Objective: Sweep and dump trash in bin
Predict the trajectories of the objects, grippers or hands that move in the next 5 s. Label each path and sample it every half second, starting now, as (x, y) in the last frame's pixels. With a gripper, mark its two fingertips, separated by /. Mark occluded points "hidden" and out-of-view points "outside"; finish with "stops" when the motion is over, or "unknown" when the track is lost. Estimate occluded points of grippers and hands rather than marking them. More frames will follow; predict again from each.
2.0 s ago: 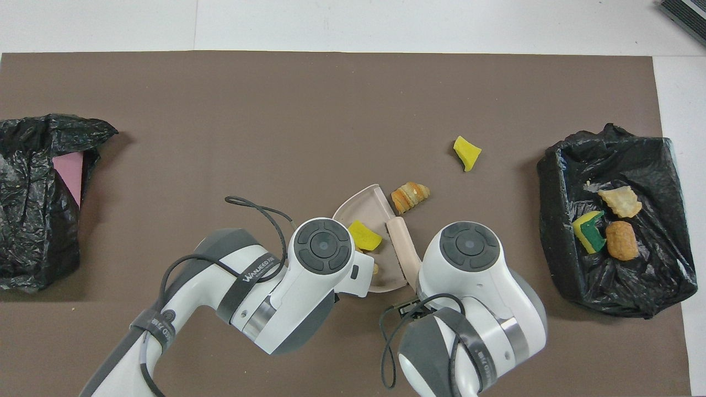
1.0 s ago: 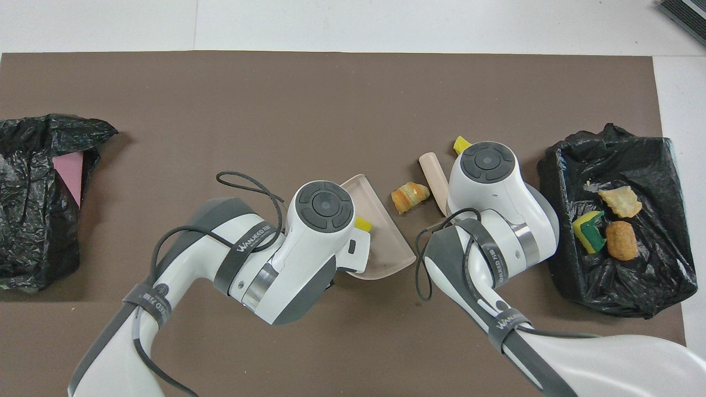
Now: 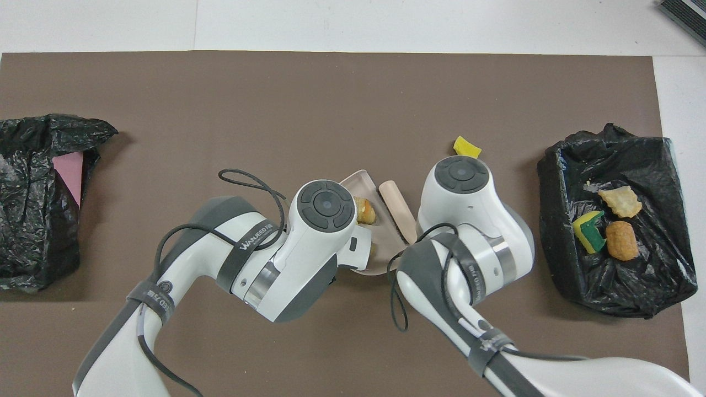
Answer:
beige dustpan: (350, 236) (349, 233) (349, 229) (349, 229) (350, 230) (352, 229) (350, 220) (325, 204) (275, 180) (185, 178) (85, 191)
beige hand brush: (416, 238) (479, 196) (516, 166) (500, 172) (459, 192) (425, 228) (428, 231) (431, 233) (394, 261) (358, 311) (345, 344)
orange striped bread roll: (357, 210) (357, 207) (356, 203) (356, 203) (357, 204) (358, 202) (349, 196) (325, 180) (280, 156) (202, 153) (105, 165)
yellow sponge wedge: (467, 152) (467, 152) (466, 152) (460, 153) (422, 166) (384, 204) (376, 210) (352, 197) (301, 180) (214, 185) (113, 200)
yellow and green sponge piece: hidden hidden (342, 216) (342, 216) (342, 217) (343, 216) (332, 212) (306, 198) (253, 174) (166, 168) (81, 178)
pale fried nugget: (359, 248) (358, 246) (357, 241) (357, 241) (359, 243) (359, 242) (350, 236) (323, 222) (268, 200) (176, 197) (89, 207)
robot's left gripper: (311, 266)/(303, 254) (310, 263)/(302, 252) (309, 260)/(302, 248) (310, 260)/(302, 248) (310, 261)/(303, 249) (313, 259)/(306, 247) (299, 245)/(294, 233) (269, 226)/(265, 214) (211, 194)/(209, 179) (106, 182)/(107, 166) outside
robot's right gripper: (435, 264)/(425, 269) (493, 221)/(483, 226) (540, 190)/(529, 194) (524, 192)/(514, 197) (473, 215)/(464, 220) (439, 261)/(430, 267) (454, 260)/(444, 265) (453, 264)/(441, 268) (400, 300)/(388, 301) (360, 361)/(347, 361) (357, 388)/(344, 389)

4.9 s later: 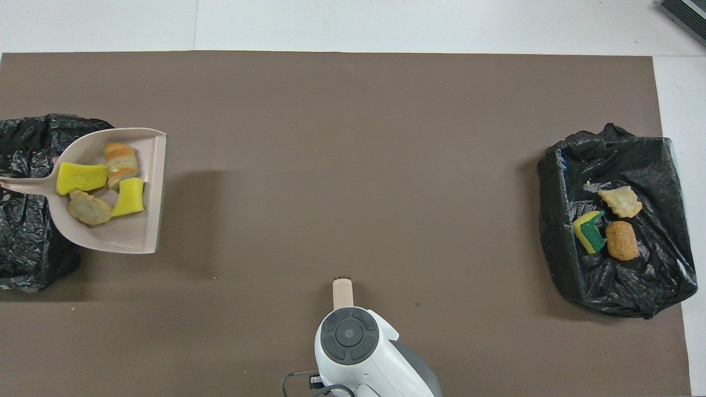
beige dustpan: (98, 189) (21, 203) (2, 181) hidden hidden (3, 182) (18, 187) (81, 191) (176, 189) (258, 188) (319, 195)
orange striped bread roll: (121, 163) (23, 176) hidden (8, 232) (9, 228) (10, 226) hidden hidden (10, 226) hidden (10, 226)
yellow sponge wedge: (129, 197) (30, 212) hidden hidden hidden hidden hidden hidden hidden hidden hidden
yellow and green sponge piece: (81, 178) hidden hidden (34, 214) (34, 214) (34, 214) hidden hidden hidden hidden (34, 214)
pale fried nugget: (89, 207) hidden hidden (26, 187) (26, 187) (26, 187) hidden hidden hidden (26, 187) (26, 187)
robot's left gripper: (14, 192)/(17, 176) outside outside outside outside outside outside outside (114, 236)/(103, 223) (229, 248)/(214, 241) (317, 249)/(302, 247)
robot's right gripper: (355, 387)/(343, 388) (353, 389)/(341, 389) (356, 391)/(344, 392) (360, 386)/(338, 387) (368, 331)/(332, 328) (459, 228)/(415, 221) (537, 190)/(488, 184) (586, 196)/(528, 190) (620, 210)/(557, 202) (623, 224)/(559, 217) (621, 220)/(557, 212)

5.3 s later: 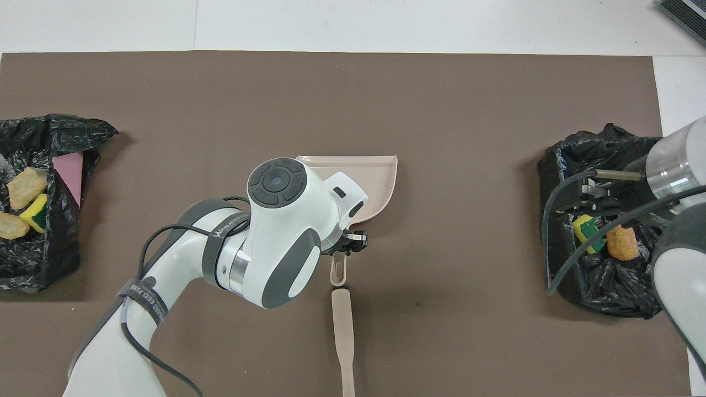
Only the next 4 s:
robot's left gripper: (346, 249)/(333, 249) (358, 250)/(340, 250) (349, 226)/(307, 231) (265, 171)/(222, 177) (188, 161)/(145, 161) (125, 172)/(73, 170) (76, 182)/(17, 182) (66, 192)/(5, 191) (70, 195)/(8, 193)
robot's right gripper: (621, 220)/(558, 212) (625, 206)/(562, 202) stops

